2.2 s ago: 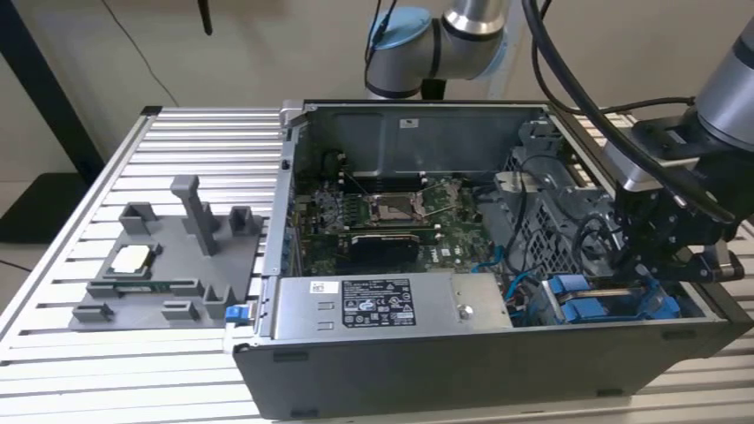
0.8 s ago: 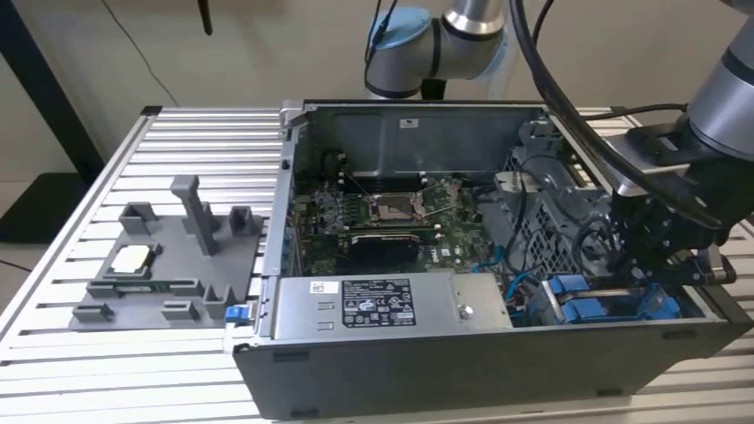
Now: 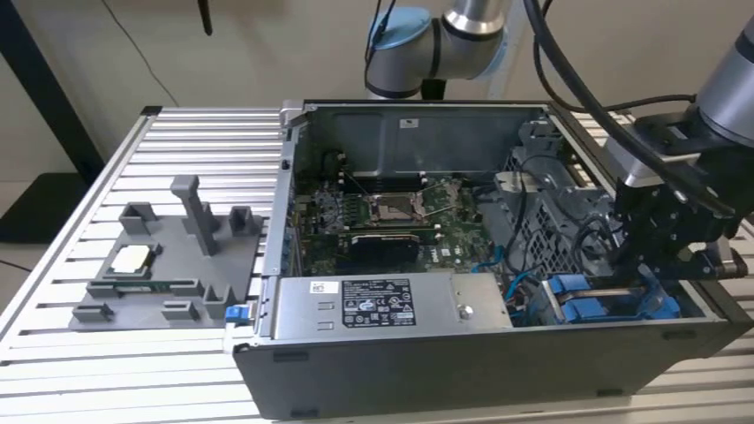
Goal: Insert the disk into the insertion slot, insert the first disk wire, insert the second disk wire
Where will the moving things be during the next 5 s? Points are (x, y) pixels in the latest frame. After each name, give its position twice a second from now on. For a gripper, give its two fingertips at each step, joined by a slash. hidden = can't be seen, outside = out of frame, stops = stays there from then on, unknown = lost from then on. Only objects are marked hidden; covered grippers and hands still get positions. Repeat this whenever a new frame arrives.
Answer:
black disk cable: (595, 247) (598, 245) (601, 243) (604, 241) (607, 239) (609, 237) (611, 236) (613, 234) stops
gripper: (623, 262)/(632, 276) (630, 253)/(639, 267) (637, 243)/(647, 257) (641, 238)/(651, 252) (641, 238)/(652, 252) (645, 236)/(656, 250) (650, 234)/(660, 247) (653, 231)/(664, 244) (655, 226)/(665, 239) (657, 219)/(668, 232) (658, 214)/(669, 227)

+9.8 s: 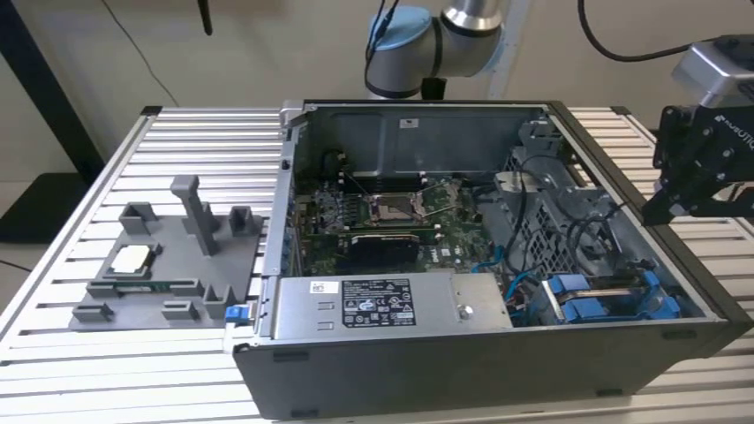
black disk cable: (607, 223) (599, 223) (593, 224) (585, 226) (580, 227) stops
gripper: (652, 215)/(656, 220) (637, 215)/(640, 220) (620, 216)/(623, 221) (603, 216)/(606, 221) (591, 217)/(594, 222) (588, 217)/(591, 222) (588, 217)/(591, 222) (589, 218)/(592, 223) (590, 222)/(593, 227) (591, 225)/(594, 230) (592, 228)/(595, 233)

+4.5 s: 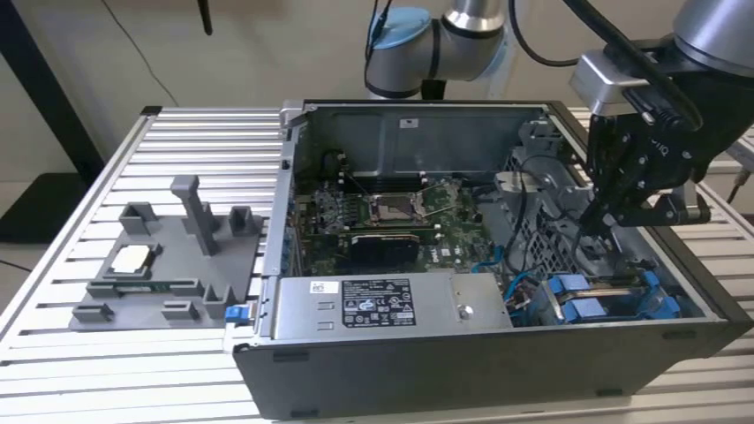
gripper: (591, 225)/(594, 230) (592, 228)/(595, 233) (592, 231)/(595, 236) (592, 232)/(595, 237) (592, 235)/(595, 240) (592, 239)/(595, 244) (592, 240)/(595, 245) (592, 240)/(595, 245) (592, 243)/(595, 248) stops

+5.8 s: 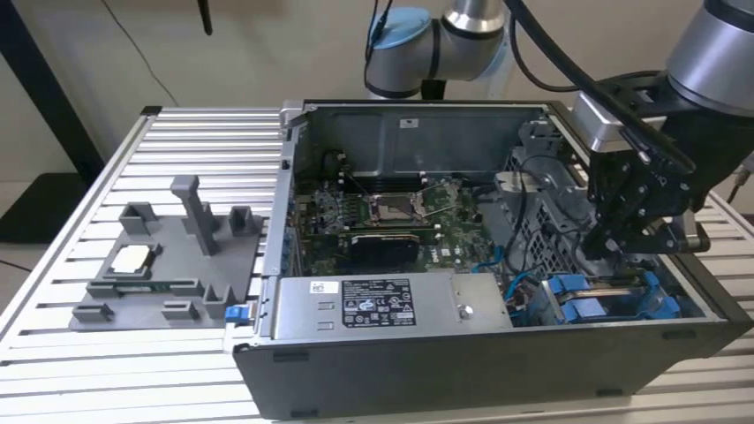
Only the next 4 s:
gripper: (595, 248)/(598, 253) (595, 249)/(598, 254) (596, 251)/(599, 256) (602, 252)/(605, 257) (607, 255)/(610, 260) (610, 260)/(613, 265) stops

